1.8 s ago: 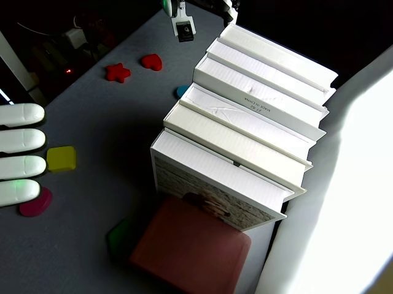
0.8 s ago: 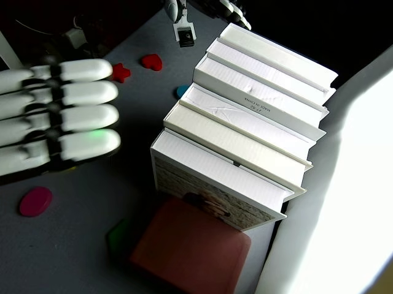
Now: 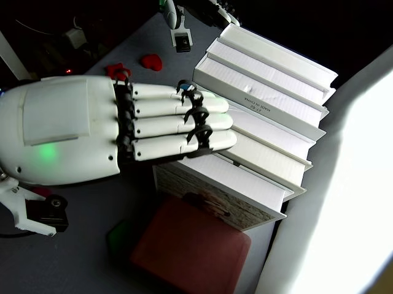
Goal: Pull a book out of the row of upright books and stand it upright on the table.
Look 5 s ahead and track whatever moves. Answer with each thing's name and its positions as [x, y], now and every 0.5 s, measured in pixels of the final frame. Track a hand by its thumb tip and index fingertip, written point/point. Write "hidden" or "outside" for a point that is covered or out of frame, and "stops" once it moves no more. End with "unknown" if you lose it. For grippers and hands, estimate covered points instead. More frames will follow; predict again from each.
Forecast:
white book with creased top and small portrait: [234, 145] [204, 124] [180, 107] [167, 98] [165, 97] [159, 97] [145, 97] [124, 88] [97, 75] [104, 78] [123, 83]
white book with brown photo cover: [214, 184] [213, 185] [212, 186] [212, 186] [212, 186] [211, 189] [206, 196] [200, 205] [197, 209] stops
book with cream pages: [225, 164] [224, 164] [224, 165] [224, 165] [224, 165] [222, 167] [217, 173] [211, 181] [209, 184] stops
left robot hand: [126, 153]/[235, 139] [90, 120]/[199, 90] [53, 108]/[154, 71] [31, 107]/[137, 64] [61, 108]/[148, 41] [88, 109]/[151, 28] [92, 109]/[133, 34] [76, 92]/[110, 24] [47, 66]/[75, 16] [61, 67]/[85, 31] [81, 73]/[109, 40]

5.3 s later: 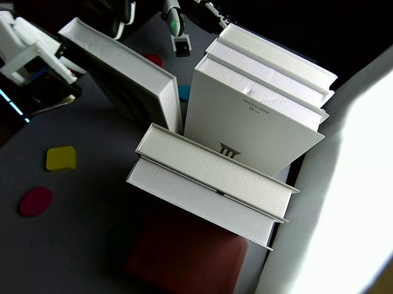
white book with creased top and small portrait: [129, 83] [152, 91] [140, 103] [139, 110] [136, 124] [136, 124] [134, 121] [132, 118] [102, 101] [72, 91] [92, 85]
white book with brown photo cover: [197, 209] [197, 209] [197, 209] [197, 209] [192, 218] stops
book with cream pages: [209, 184] [209, 184] [209, 184] [209, 184] [204, 195] stops
white book with column logo: [246, 122] [265, 133] [268, 136] stops
plain white book: [254, 104] [272, 116] [274, 118] stops
left robot hand: [85, 71]/[116, 39] [111, 69]/[147, 43] [89, 60]/[144, 24] [68, 40]/[149, 32] [28, 64]/[128, 52] [0, 77]/[105, 42] [37, 83]/[116, 59] [74, 89]/[128, 76] [52, 78]/[106, 60] [22, 69]/[75, 57] [46, 61]/[101, 51]
right robot hand: [176, 36]/[233, 32] [190, 42]/[229, 32] [187, 41]/[230, 31] [181, 48]/[228, 31] [176, 36]/[231, 30] [173, 32]/[232, 29] [173, 31]/[233, 29] [174, 30]/[233, 29] [175, 31]/[236, 28] [175, 35]/[232, 29] [179, 39]/[231, 29]

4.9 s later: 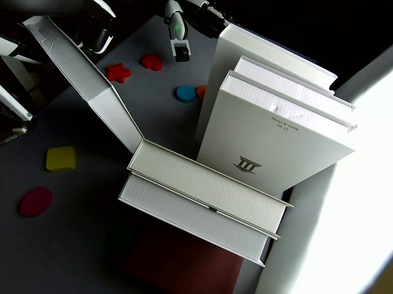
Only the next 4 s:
white book with creased top and small portrait: [91, 87] [97, 80] [101, 85] [109, 90] [91, 102] [64, 127] [61, 197] [66, 202] [66, 202]
left robot hand: [42, 62]/[98, 53] [61, 56]/[114, 47] [64, 62]/[119, 51] [68, 73]/[132, 57] [51, 83]/[134, 57] [12, 64]/[119, 28] outside [0, 170]/[68, 143] [0, 196]/[24, 162]
right robot hand: [180, 39]/[232, 29] [176, 40]/[228, 32] [177, 41]/[228, 31] [181, 45]/[229, 30] [183, 47]/[229, 30] [179, 40]/[231, 29] [174, 27]/[240, 28] [169, 7]/[243, 25] [172, 1]/[247, 13]

